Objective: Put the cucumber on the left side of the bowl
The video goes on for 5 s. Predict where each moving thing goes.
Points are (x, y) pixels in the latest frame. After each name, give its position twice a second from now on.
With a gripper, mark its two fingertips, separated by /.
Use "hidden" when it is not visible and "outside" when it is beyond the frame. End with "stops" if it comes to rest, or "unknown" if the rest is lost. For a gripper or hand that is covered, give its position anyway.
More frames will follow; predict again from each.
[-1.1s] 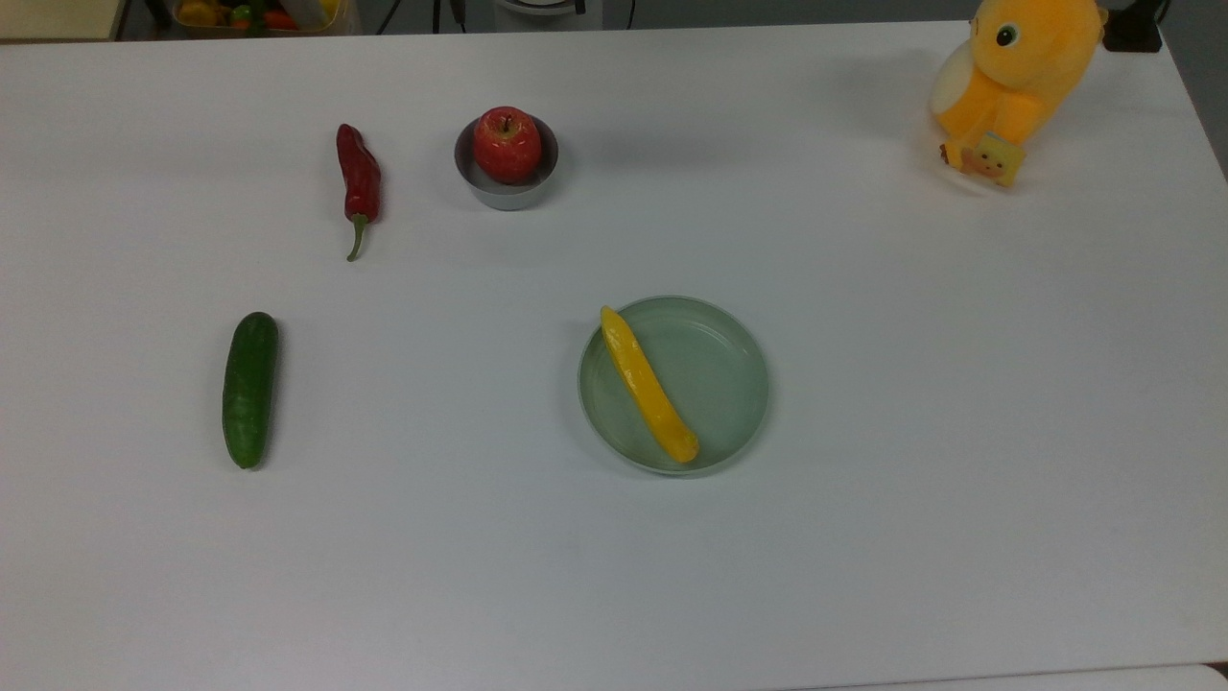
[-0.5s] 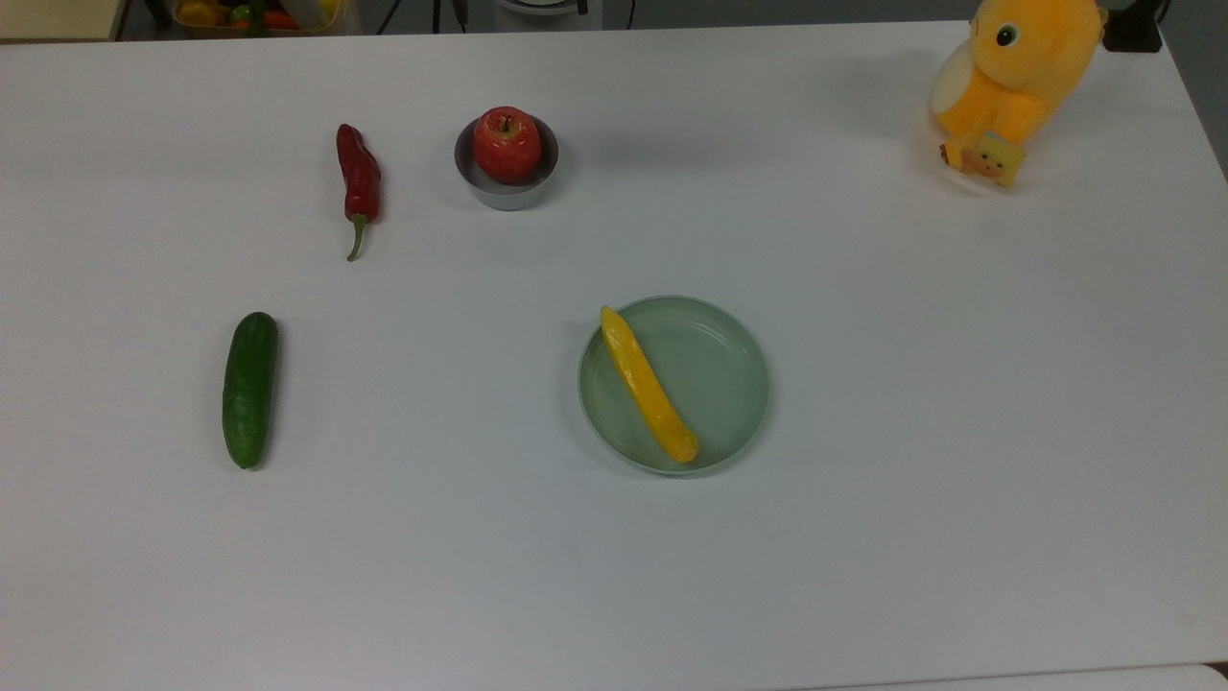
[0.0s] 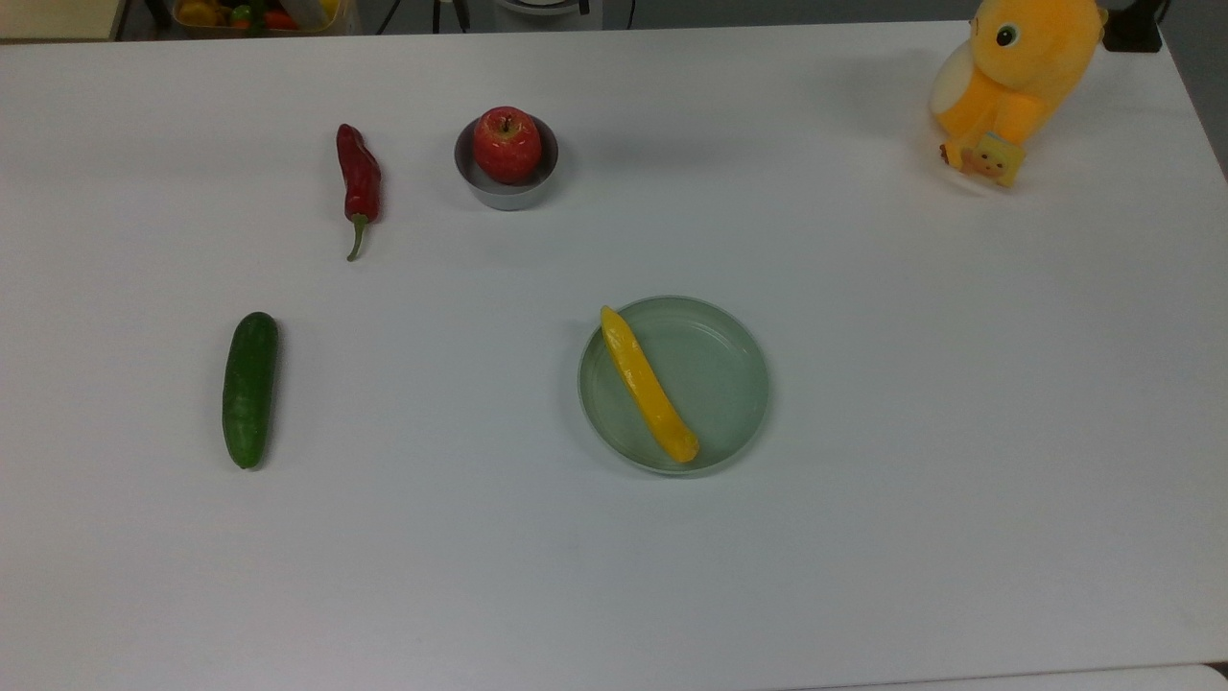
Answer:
green cucumber: (249, 390) (249, 390) (249, 390) (249, 390) (249, 390) (249, 390) (249, 390) (243, 390) (222, 342) (300, 229) (463, 94)
gripper: (471, 8)/outside (462, 24)/outside (400, 90)/(506, 64) (238, 211)/(355, 204) (207, 327)/(313, 324) (223, 366)/(319, 362) (205, 379)/(298, 375) (227, 385)/(273, 383) (185, 369)/(236, 368) (242, 214)/(300, 211) (440, 54)/(490, 40)

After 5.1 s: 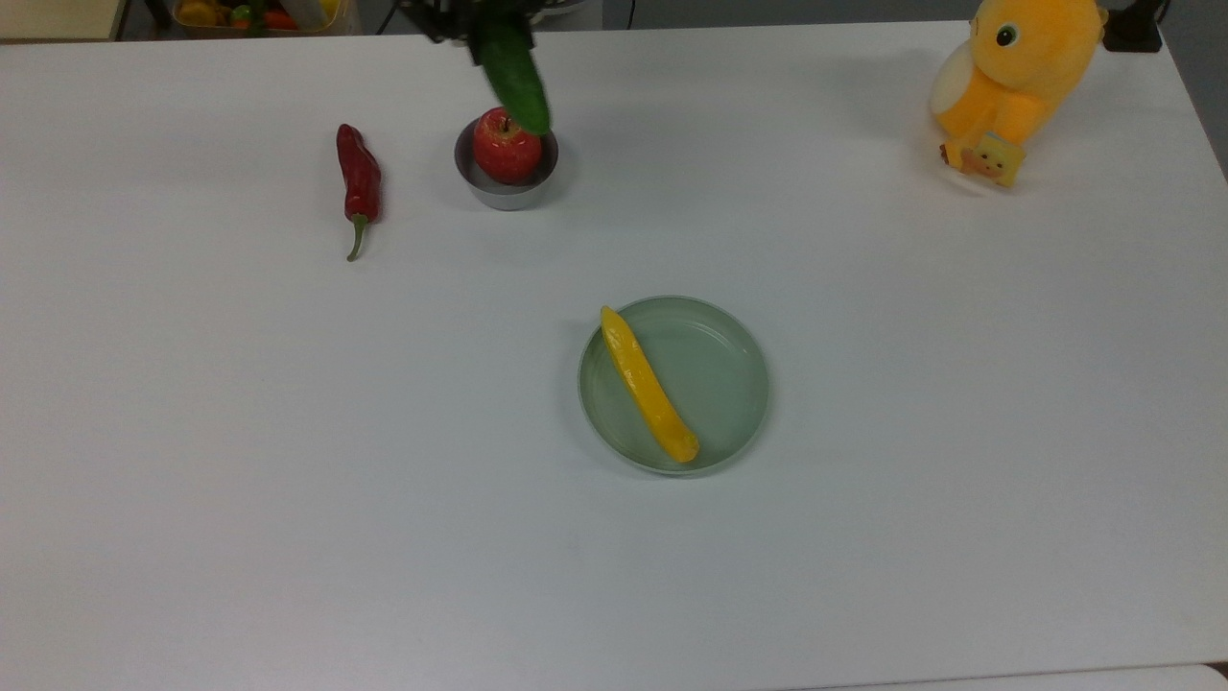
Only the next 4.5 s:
green cucumber: (505, 59) (612, 69) (617, 128) (598, 169) (596, 182) stops
gripper: (483, 37)/(531, 20) (584, 40)/(625, 23) (590, 91)/(628, 80) (567, 141)/(604, 134) (564, 143)/(604, 136) (554, 145)/(622, 136) (554, 125)/(635, 118) (526, 13)/(634, 12) outside outside

